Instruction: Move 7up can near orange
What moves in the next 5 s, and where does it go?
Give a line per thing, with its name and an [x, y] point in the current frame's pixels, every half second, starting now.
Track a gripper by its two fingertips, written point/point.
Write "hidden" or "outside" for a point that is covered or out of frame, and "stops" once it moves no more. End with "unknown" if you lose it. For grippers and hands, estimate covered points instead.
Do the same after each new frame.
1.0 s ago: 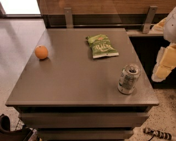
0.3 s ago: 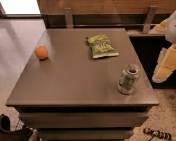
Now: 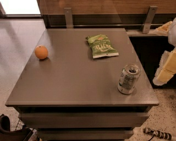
silver 7up can: [129, 79] [129, 79] [129, 79] [129, 79] [129, 79] [129, 79] [128, 80] [127, 79] [127, 78] [100, 65] [76, 53]
robot gripper with yellow fingers: [155, 83]/[154, 32] [156, 90]/[157, 43] [150, 92]/[152, 51] [140, 91]/[145, 54] [130, 95]/[137, 60] [120, 88]/[126, 65] [120, 83]/[125, 68] [119, 82]/[125, 67] [118, 81]/[124, 66] [90, 66]/[97, 52] [66, 53]/[74, 41]

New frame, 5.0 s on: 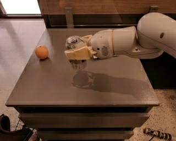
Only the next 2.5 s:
silver 7up can: [76, 53] [61, 55] [54, 58] [51, 57] stops
robot gripper with yellow fingers: [66, 53]/[74, 41] [51, 55]/[59, 43] [44, 58]/[51, 47] [42, 57]/[48, 46] stops

